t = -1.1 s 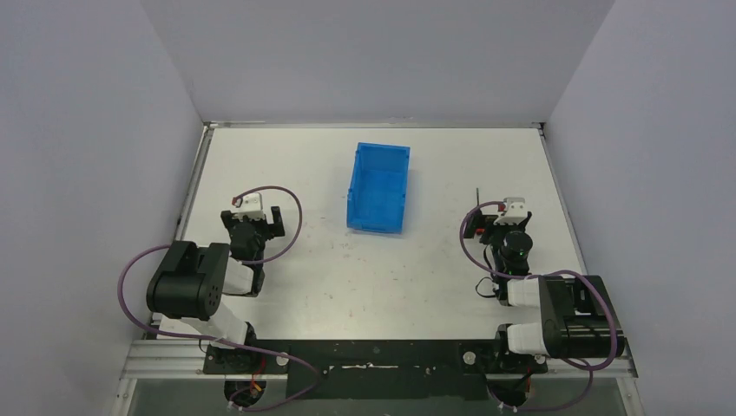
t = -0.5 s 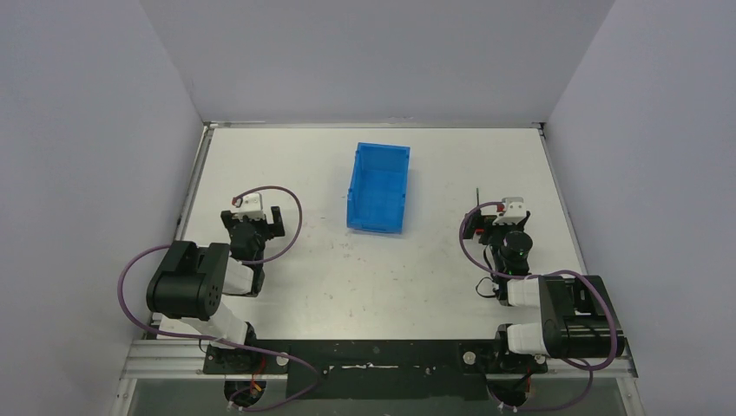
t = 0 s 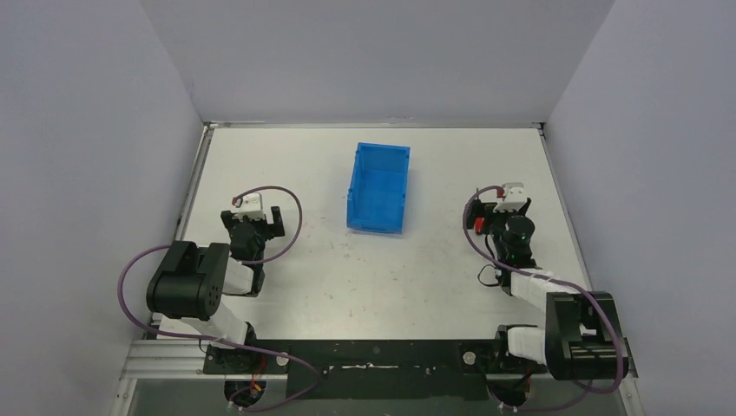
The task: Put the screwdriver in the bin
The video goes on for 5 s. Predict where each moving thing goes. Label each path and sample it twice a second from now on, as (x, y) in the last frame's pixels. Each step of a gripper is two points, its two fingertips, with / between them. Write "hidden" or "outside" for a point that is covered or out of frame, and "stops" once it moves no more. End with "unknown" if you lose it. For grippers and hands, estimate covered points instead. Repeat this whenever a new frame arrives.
red-handled screwdriver: (478, 213) (478, 213) (478, 213) (478, 213) (478, 213) (478, 213) (482, 198) (492, 159) (503, 117) (466, 116) (416, 127)
right gripper: (475, 205)/(528, 201) (480, 178)/(526, 177) (491, 140)/(532, 143) (482, 158)/(521, 162) (472, 190)/(504, 193) (471, 212)/(492, 214) (479, 201)/(487, 201) (488, 165)/(497, 166) (499, 127)/(508, 128) (462, 125)/(472, 125) (413, 135)/(422, 135)

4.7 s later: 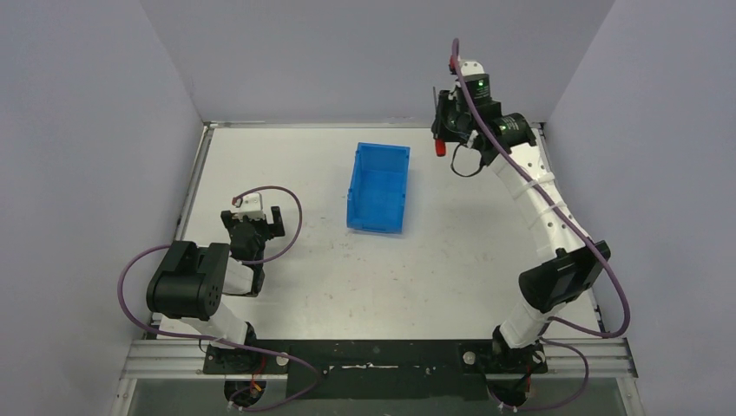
red-handled screwdriver: (438, 123) (400, 130) (384, 156) (379, 184) (376, 187) (373, 191) (368, 194) (364, 194) stops
right gripper: (435, 131)/(444, 131) (396, 139)/(405, 139) (380, 163)/(389, 163) (376, 189)/(385, 189) (372, 193)/(381, 193) (367, 196)/(379, 196) (361, 201)/(384, 201) (353, 179)/(388, 177) (350, 156)/(393, 153) (373, 137)/(419, 134) (445, 125)/(493, 125)

